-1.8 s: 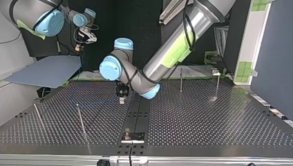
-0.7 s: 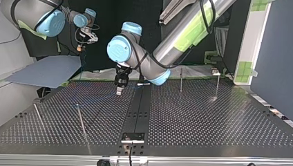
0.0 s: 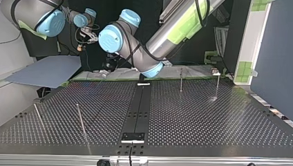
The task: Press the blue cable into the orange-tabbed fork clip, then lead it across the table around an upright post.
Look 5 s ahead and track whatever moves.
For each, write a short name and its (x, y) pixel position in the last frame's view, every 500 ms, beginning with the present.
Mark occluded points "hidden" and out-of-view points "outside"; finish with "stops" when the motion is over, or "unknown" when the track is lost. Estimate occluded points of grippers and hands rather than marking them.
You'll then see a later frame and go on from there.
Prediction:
blue cable: (110, 77) (114, 64) (114, 64) (114, 64) (115, 64) (115, 63) (115, 63) (115, 63) (116, 64) (117, 66) (118, 69)
robot's left gripper: (107, 74) (106, 72) (105, 90) (97, 94) (86, 99) (87, 102) (96, 104) (100, 106) (101, 104) (106, 101) (106, 100)
robot's right gripper: (81, 48) (81, 49) (82, 49) (83, 49) (83, 50) (84, 50) (84, 50) (85, 50) (86, 53) (85, 60) (82, 71)

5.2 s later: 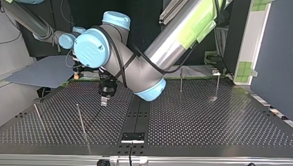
blue cable: (118, 71) (119, 74) (119, 76) (118, 76) (117, 76) (117, 77) (117, 77) (117, 77) (118, 77) (119, 80) (120, 82)
robot's left gripper: (107, 100) (110, 97) (110, 95) (109, 95) (108, 88) (101, 81) (97, 80) (101, 80) (101, 84) (105, 92) (112, 94)
robot's right gripper: (79, 76) (73, 83) (70, 88) (62, 88) (57, 89) (58, 90) (66, 89) (71, 89) (75, 89) (78, 89) (78, 89)

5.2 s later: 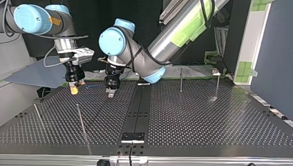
blue cable: (120, 83) (120, 85) (117, 92) (114, 99) (113, 104) (112, 107) (112, 110) (112, 109) (110, 110) stops
robot's left gripper: (110, 94) (114, 98) (106, 107) (101, 111) (97, 115) (95, 119) (99, 119) (105, 114) (108, 114) stops
robot's right gripper: (78, 89) (77, 89) (71, 93) (51, 107) (41, 115) (40, 113) (50, 107) (59, 95) (67, 86) (70, 81) (72, 75)

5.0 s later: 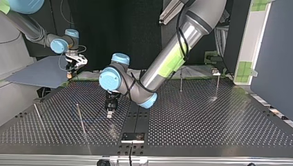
blue cable: (109, 111) (108, 111) (108, 112) (107, 114) (106, 115) (103, 108) (103, 101) (105, 96) (107, 95) stops
robot's left gripper: (110, 114) (110, 114) (110, 114) (111, 114) (112, 114) (113, 114) (117, 106) (122, 95) (127, 89) (126, 89) (124, 87)
robot's right gripper: (72, 75) (74, 69) (77, 63) (80, 55) (85, 50) (86, 53) (83, 59) stops

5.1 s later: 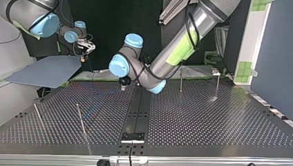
robot's left gripper: (124, 87) (109, 100) (87, 116) (85, 106) (93, 105) (97, 105) (102, 105) (103, 103) (113, 104) (115, 105) (120, 104)

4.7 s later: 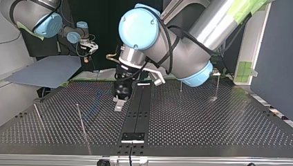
robot's left gripper: (118, 105) (120, 101) (126, 93) (135, 85) (139, 78) (144, 69) (149, 57) (151, 55) stops

